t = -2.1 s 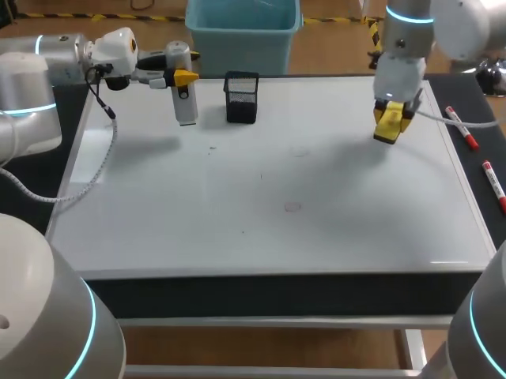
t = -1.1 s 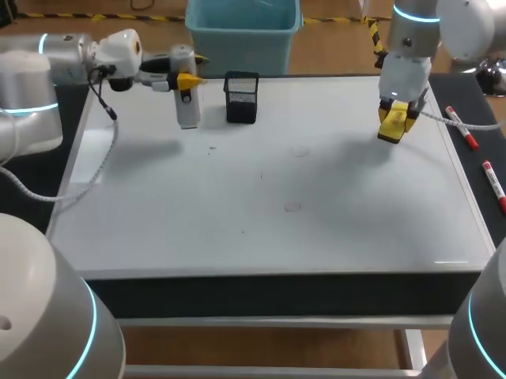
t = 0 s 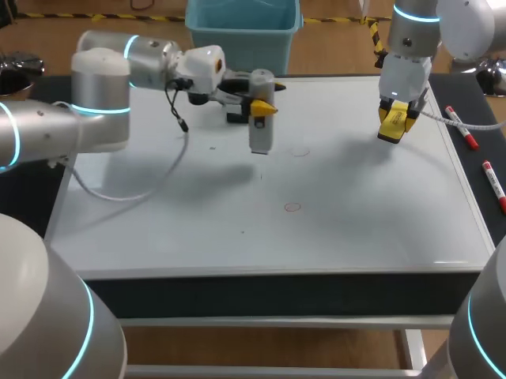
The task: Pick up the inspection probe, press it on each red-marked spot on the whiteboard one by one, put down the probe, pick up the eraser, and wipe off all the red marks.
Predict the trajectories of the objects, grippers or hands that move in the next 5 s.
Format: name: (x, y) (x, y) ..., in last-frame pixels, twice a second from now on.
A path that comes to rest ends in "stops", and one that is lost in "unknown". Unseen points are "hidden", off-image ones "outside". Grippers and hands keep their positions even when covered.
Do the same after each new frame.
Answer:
grey inspection probe: (262, 111) (287, 118) (296, 120) stops
robot's left gripper: (277, 95) (306, 103) (313, 106) (315, 101) (316, 100) (315, 102) stops

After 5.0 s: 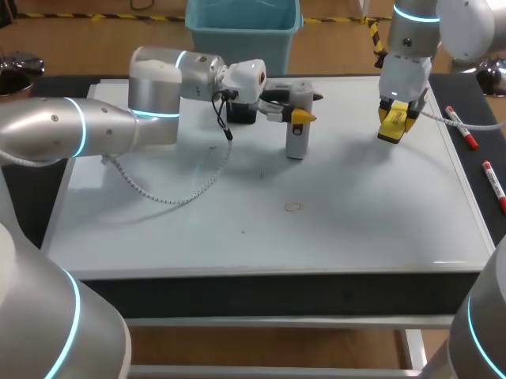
grey inspection probe: (299, 120) (299, 118) (266, 103) (208, 107) (181, 108) stops
yellow whiteboard eraser: (395, 122) (395, 122) (395, 122) (395, 122) (395, 122) (355, 129) (318, 143) (299, 142) (294, 143) (307, 144) (322, 143)
robot's left gripper: (314, 104) (313, 103) (281, 87) (219, 89) (191, 89) stops
robot's right gripper: (397, 124) (397, 124) (397, 124) (397, 124) (397, 124) (357, 130) (317, 145) (295, 142) (294, 144) (303, 148) (325, 145)

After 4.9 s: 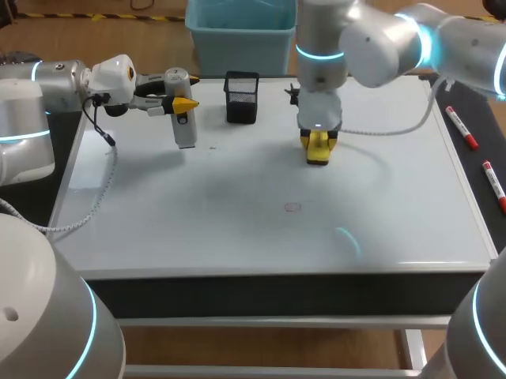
grey inspection probe: (181, 108) (181, 108) (181, 108) (181, 108) (181, 108) (198, 113) (238, 131) (264, 149) (282, 162) (294, 169) (295, 171)
yellow whiteboard eraser: (318, 145) (339, 134) (368, 115) (381, 111) stops
robot's left gripper: (192, 90) (192, 89) (192, 89) (192, 90) (192, 90) (201, 89) (253, 115) (283, 133) (298, 145) (309, 153) (310, 154)
robot's right gripper: (320, 146) (341, 134) (370, 115) (382, 111) stops

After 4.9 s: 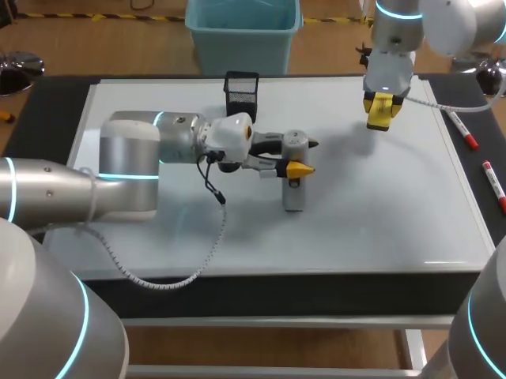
grey inspection probe: (295, 171) (295, 172) (296, 172) (290, 166) (261, 140) (236, 122) (217, 118) (197, 113) (193, 112) stops
yellow whiteboard eraser: (381, 111) (381, 111) (381, 111) (381, 111) (381, 111) (378, 112) (372, 116) (365, 120) (341, 142) (313, 168) (285, 194)
robot's left gripper: (310, 154) (311, 155) (311, 156) (312, 155) (286, 122) (239, 100) (211, 94) (204, 94) stops
robot's right gripper: (382, 111) (382, 111) (382, 111) (382, 111) (382, 111) (382, 111) (382, 111) (373, 114) (331, 158) (304, 193) (286, 195)

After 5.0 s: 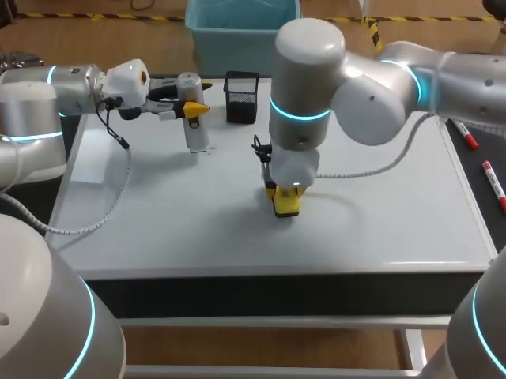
yellow whiteboard eraser: (285, 194) (285, 198) (299, 196) (306, 195) (300, 197) (293, 199) (283, 203) (285, 206) (301, 202) (313, 188) (325, 175)
robot's right gripper: (286, 195) (284, 198) (295, 197) (317, 192) (320, 182) (295, 198) (282, 203) (284, 208) (303, 203) (328, 186) (336, 164)

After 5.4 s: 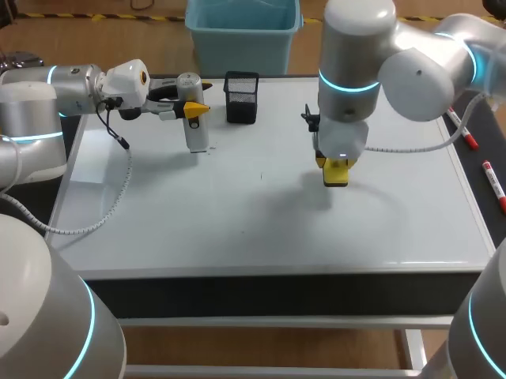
yellow whiteboard eraser: (335, 164) (325, 141) (315, 121) (306, 110) (304, 109) stops
robot's right gripper: (336, 164) (328, 142) (316, 119) (307, 107) (304, 110) (304, 112) (304, 112) (318, 97) (352, 71) (387, 59) (393, 61)

